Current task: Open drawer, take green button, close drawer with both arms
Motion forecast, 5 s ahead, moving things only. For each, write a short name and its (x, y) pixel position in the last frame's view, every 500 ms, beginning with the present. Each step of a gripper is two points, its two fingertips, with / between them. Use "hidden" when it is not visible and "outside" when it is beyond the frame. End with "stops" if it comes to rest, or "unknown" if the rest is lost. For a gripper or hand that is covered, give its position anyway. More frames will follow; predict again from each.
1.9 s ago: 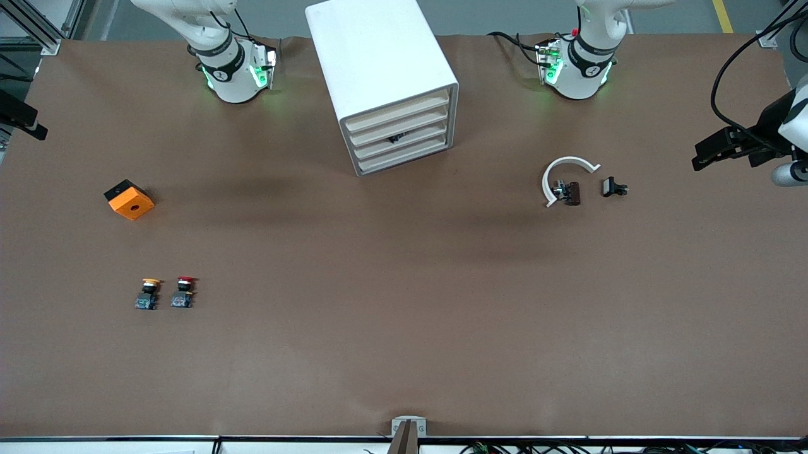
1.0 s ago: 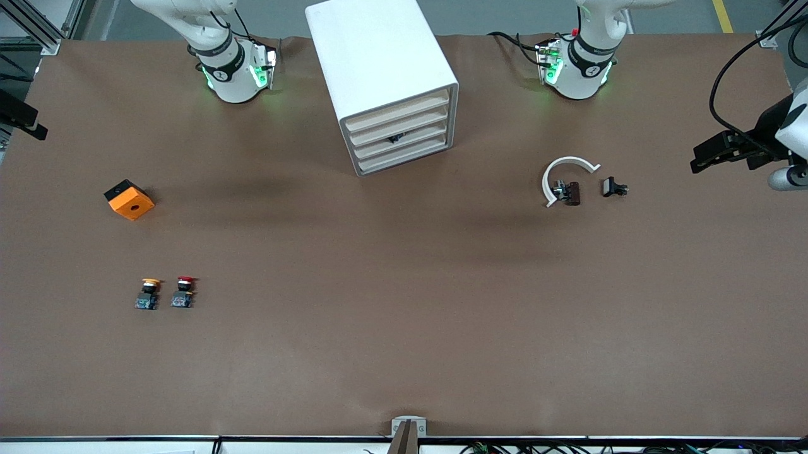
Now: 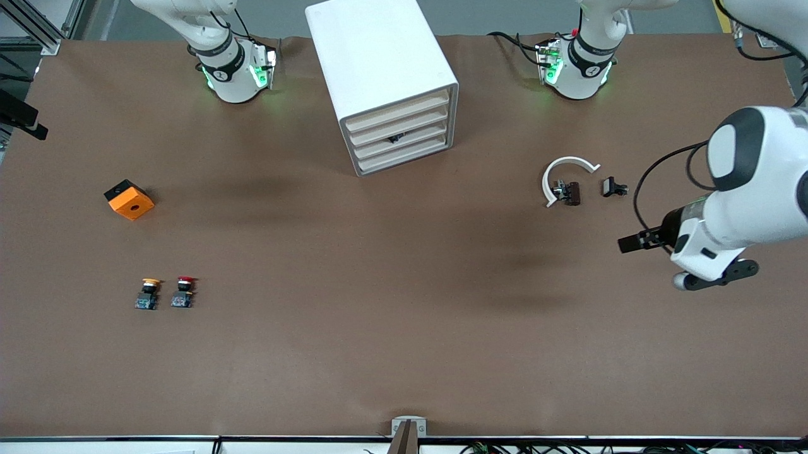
robot's left gripper: (622, 246)/(662, 236) (573, 256)/(603, 234) (532, 248)/(554, 215) (497, 223)/(510, 188) (482, 205)/(485, 177) (459, 183)/(459, 162) (446, 164)/(446, 152) (439, 152)/(439, 142) (434, 136)/(433, 125) stops
robot's right gripper: outside/(44, 135) outside/(47, 135) outside/(47, 134) outside/(46, 134) outside/(42, 133) outside/(39, 133) outside/(40, 139) outside/(42, 154) (15, 180)/(63, 183) (19, 188)/(65, 191) (26, 187)/(70, 195)

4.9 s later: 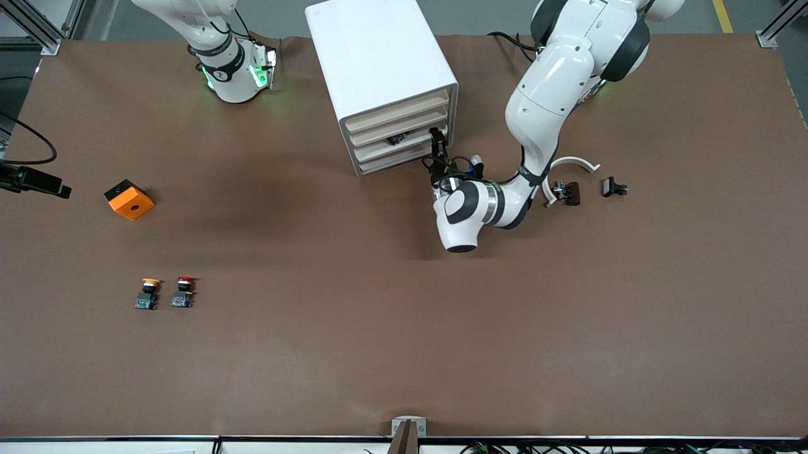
white drawer: (391, 110) (395, 123) (404, 147) (406, 154) stops
green push button: (401, 135) (406, 147) (414, 172) (417, 179) stops
robot's left gripper: (433, 129)/(433, 127) (437, 145)/(437, 143) (445, 171)/(445, 169) (448, 185)/(448, 181) (449, 198)/(449, 182) (459, 211)/(465, 186) (478, 224)/(495, 196) (480, 255)/(501, 229) (483, 284)/(507, 262) (470, 294)/(498, 275) (451, 289)/(481, 271)
robot's right gripper: (23, 188)/(67, 194) (56, 185)/(95, 202) (163, 194)/(198, 218) (266, 202)/(296, 228) (333, 181)/(362, 205) (378, 184)/(404, 208) (391, 184)/(417, 206) (395, 179)/(421, 200) stops

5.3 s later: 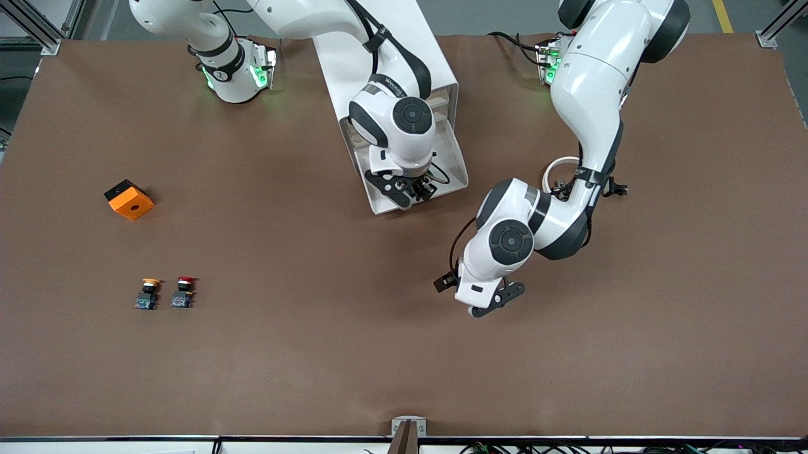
white drawer: (408, 158) (408, 158) (408, 158) (408, 158) (408, 158) (407, 155) (404, 148) (401, 138) (397, 126) (393, 115) (390, 107)
green push button: (418, 183) (418, 183) (414, 187) (345, 227) (276, 268) (225, 296) (219, 295) (218, 294) (222, 291) stops
robot's left gripper: (444, 284)/(474, 268) (442, 283)/(473, 267) (444, 283)/(476, 269) (434, 276)/(467, 263) (414, 252)/(447, 244) (404, 227)/(437, 222) (400, 210)/(432, 206) (392, 190)/(424, 185) (392, 175)/(422, 169) (389, 170)/(418, 160) (386, 166)/(414, 153)
robot's right gripper: (400, 183)/(418, 197) (405, 186)/(416, 195) (398, 185)/(411, 194) (326, 237)/(343, 242) (237, 296)/(254, 298) (212, 314)/(228, 314) (203, 311)/(218, 311) (205, 305)/(220, 305) (212, 302)/(227, 301) stops

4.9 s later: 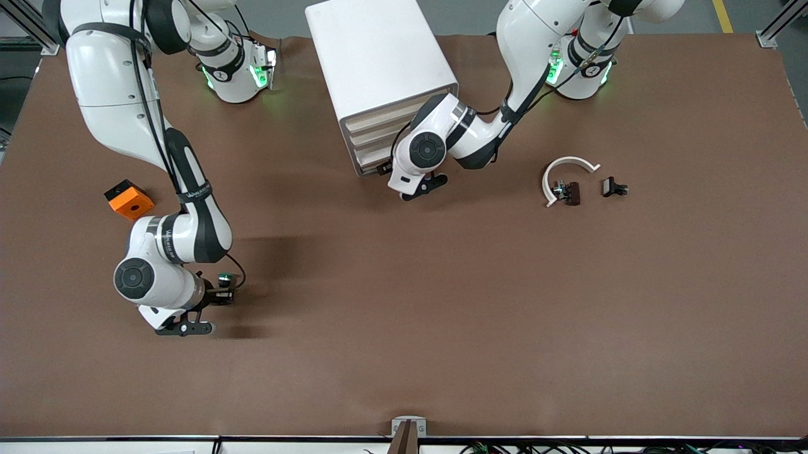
robot's left gripper: (387, 167)/(414, 154) (388, 164)/(415, 150) (389, 162)/(415, 148) (387, 161)/(414, 147) (391, 185)/(420, 173) (427, 229)/(460, 218) (513, 217)/(554, 214) (595, 225)/(640, 225) (636, 215)/(681, 215) (642, 201)/(689, 203) (649, 200)/(695, 201)
robot's right gripper: (212, 300)/(226, 300) (207, 302)/(222, 302) (191, 302)/(223, 303) (141, 278)/(180, 280) (67, 210)/(112, 212) (46, 190)/(94, 191) (23, 173)/(73, 177) (11, 162)/(63, 166) outside/(53, 147) (9, 131)/(61, 136) (19, 124)/(69, 128)

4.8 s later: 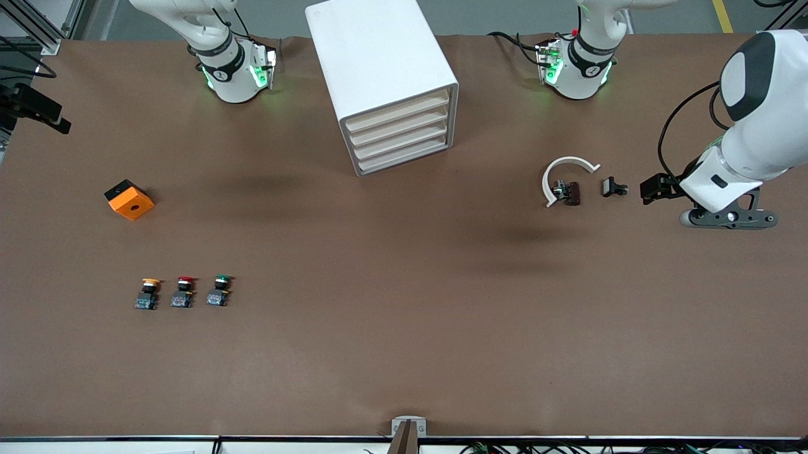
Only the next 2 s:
robot's left gripper: (646, 201)/(693, 202) (658, 196)/(705, 197) (696, 190)/(751, 188) (707, 175)/(765, 172) (710, 169)/(768, 166)

